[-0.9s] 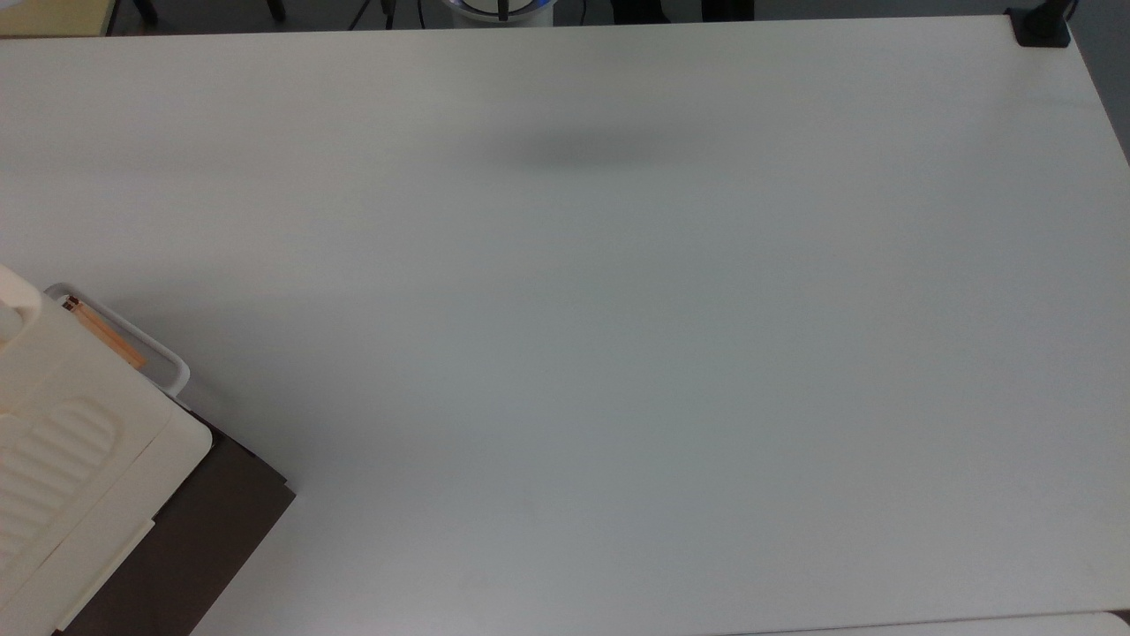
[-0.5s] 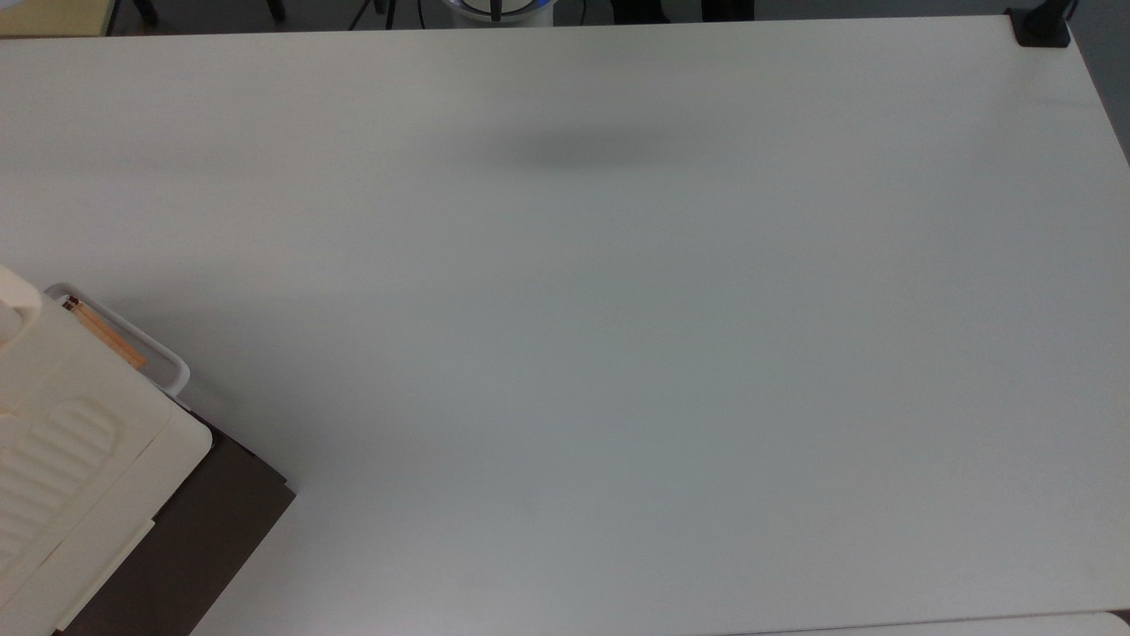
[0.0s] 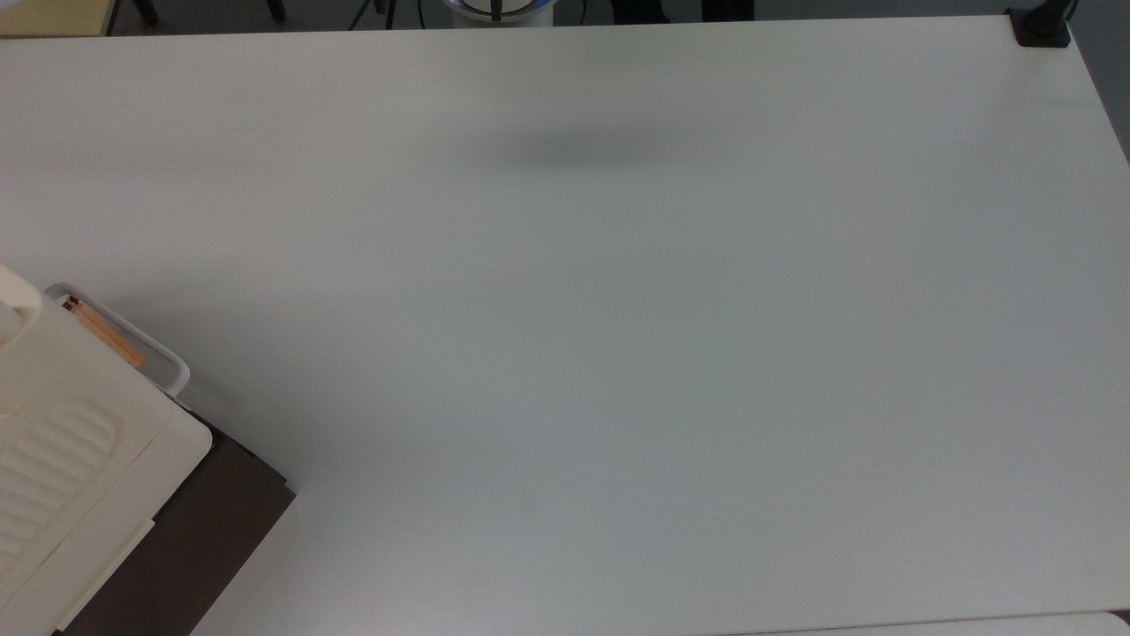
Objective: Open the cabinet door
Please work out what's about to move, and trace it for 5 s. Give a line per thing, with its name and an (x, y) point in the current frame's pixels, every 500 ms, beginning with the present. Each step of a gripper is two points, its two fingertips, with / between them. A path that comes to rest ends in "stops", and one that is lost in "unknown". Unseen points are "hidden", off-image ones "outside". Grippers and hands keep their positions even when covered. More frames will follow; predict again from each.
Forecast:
cream cabinet door with copper handle: (64, 322) (64, 322) (64, 322) (64, 322) (64, 322) (64, 322) (64, 322) (64, 322) (67, 306) (74, 273) (78, 255)
gripper: (390, 7)/(495, 12) (340, 37)/(446, 47) (192, 122)/(297, 154) (67, 182)/(165, 238) (79, 254)/(179, 314) (74, 281)/(161, 330) (52, 297)/(121, 339) (84, 327)/(101, 337) (90, 321)/(105, 330) (158, 238)/(191, 259) (194, 136)/(273, 176)

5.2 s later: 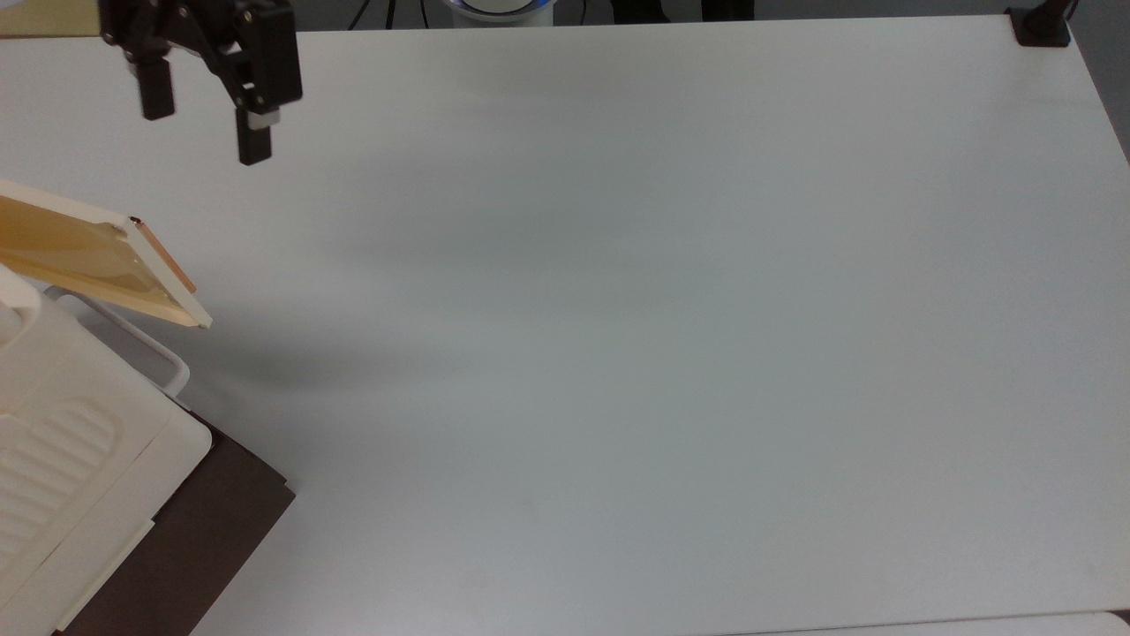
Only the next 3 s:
cream cabinet door with copper handle: (79, 251) (79, 251) (79, 251) (86, 206) (76, 135) (49, 79) (25, 60)
gripper: (165, 121)/(252, 161) (61, 156)/(158, 189) (39, 238)/(149, 274) (58, 225)/(180, 259) (92, 153)/(211, 181) (33, 42)/(139, 75) (105, 53)/(212, 77)

